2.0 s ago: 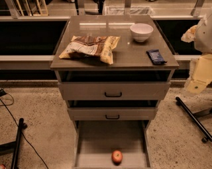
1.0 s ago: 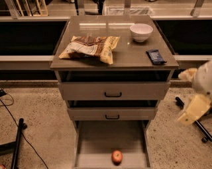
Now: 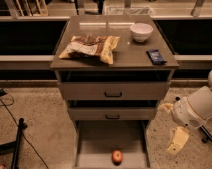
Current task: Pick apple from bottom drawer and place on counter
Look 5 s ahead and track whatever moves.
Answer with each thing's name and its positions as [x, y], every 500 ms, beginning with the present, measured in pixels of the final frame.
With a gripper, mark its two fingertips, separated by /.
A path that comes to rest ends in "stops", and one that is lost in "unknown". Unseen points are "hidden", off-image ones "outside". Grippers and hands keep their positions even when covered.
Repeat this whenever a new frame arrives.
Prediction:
robot gripper: [158, 109]/[167, 152] [145, 123]/[152, 165] [139, 122]/[145, 160] [135, 116]/[141, 154] [122, 124]/[130, 160] [118, 132]/[126, 167] [115, 136]/[123, 168] [116, 135]/[119, 167] [116, 135]/[115, 164] [115, 139]/[114, 165] [114, 142]/[114, 165]

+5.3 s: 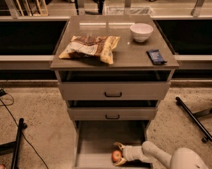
red apple: [117, 156] [117, 154] [116, 152] [130, 147] [143, 142] [155, 125] [159, 116] [157, 109] [148, 86] [141, 64] [137, 56]
robot gripper: [114, 144]/[114, 165] [113, 145]/[113, 162] [113, 145]/[112, 158] [125, 140]/[125, 154] [138, 134]/[137, 151] [149, 117]/[150, 135] [153, 108]/[155, 127] [149, 101]/[151, 119] [140, 77]/[141, 96] [133, 56]/[134, 75] [131, 49]/[130, 66]

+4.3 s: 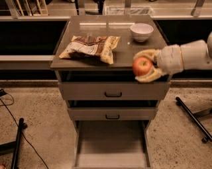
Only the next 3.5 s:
red apple: [142, 67] [139, 59] [135, 51] [131, 49] [130, 51] stops
robot gripper: [134, 58]/[135, 78] [132, 51]/[131, 69] [130, 44]/[127, 59] [128, 42]/[123, 55] [127, 44]/[122, 57] [127, 44]/[122, 57] [130, 42]/[123, 62] [134, 38]/[125, 67]

